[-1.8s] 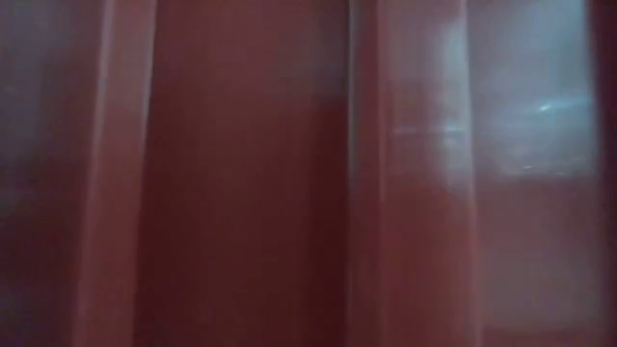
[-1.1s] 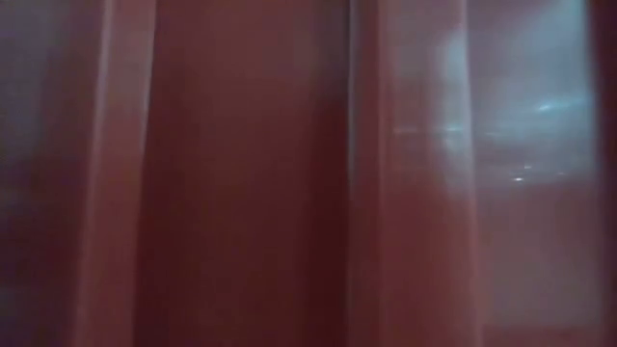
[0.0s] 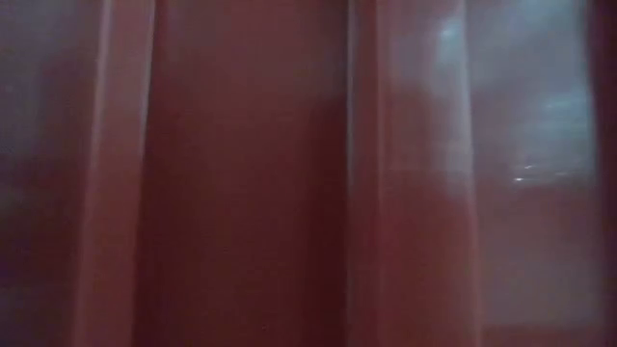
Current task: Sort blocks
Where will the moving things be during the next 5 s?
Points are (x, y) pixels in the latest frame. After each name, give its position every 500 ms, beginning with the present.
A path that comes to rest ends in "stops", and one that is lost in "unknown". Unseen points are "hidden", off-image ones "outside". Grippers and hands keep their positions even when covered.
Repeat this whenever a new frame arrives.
red ribbed plastic bin: (308, 173) (278, 173) (252, 173) (231, 173) (218, 173) (218, 173) (216, 173) (204, 173) (189, 173) (184, 173) (210, 173)

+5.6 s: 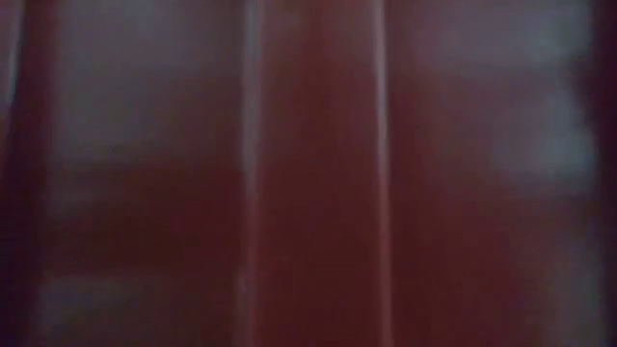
red ribbed plastic bin: (260, 173) (214, 173) (198, 173) (225, 173) (236, 173) (236, 173) (227, 173) (231, 173) (251, 173) (255, 173) (260, 173)

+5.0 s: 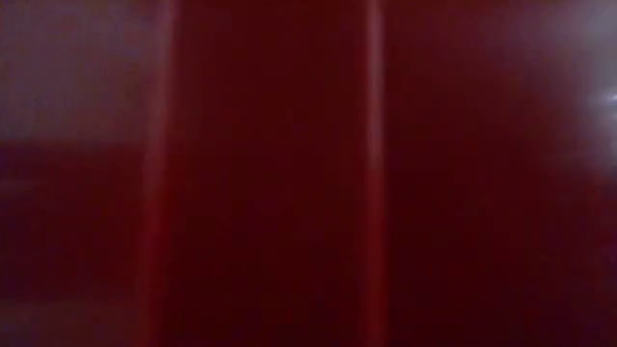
red ribbed plastic bin: (260, 173) (308, 173) (320, 173) (335, 173) (335, 173) (335, 173) (335, 173) (335, 173) (331, 173) (324, 173) (320, 173)

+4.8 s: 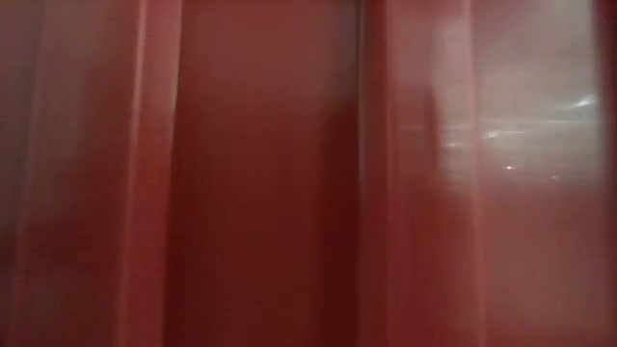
red ribbed plastic bin: (320, 173) (320, 173) (320, 173) (320, 173) (321, 173) (325, 173) (325, 173) (325, 173) (327, 173) stops

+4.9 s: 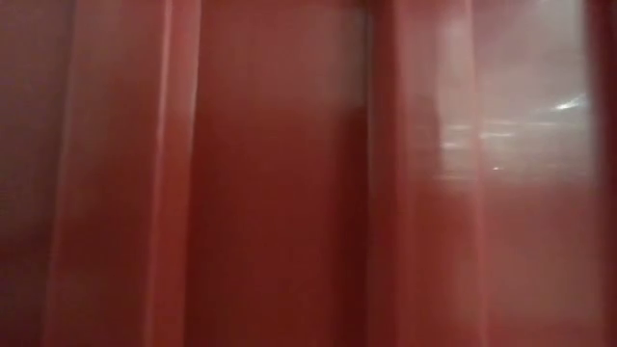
red ribbed plastic bin: (333, 173) (328, 173) (331, 173) (336, 173) (337, 173) (342, 173) (348, 173) (347, 173) (353, 173) (370, 173) (369, 173)

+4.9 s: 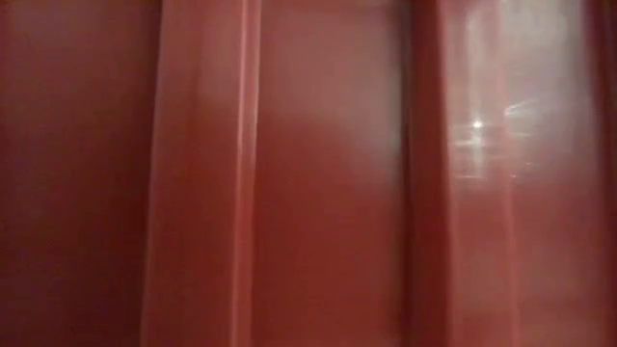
red ribbed plastic bin: (379, 173) (330, 173) (330, 173) (333, 173) (335, 173) (348, 175) (362, 177) (364, 179) (352, 178) (345, 177) (345, 177)

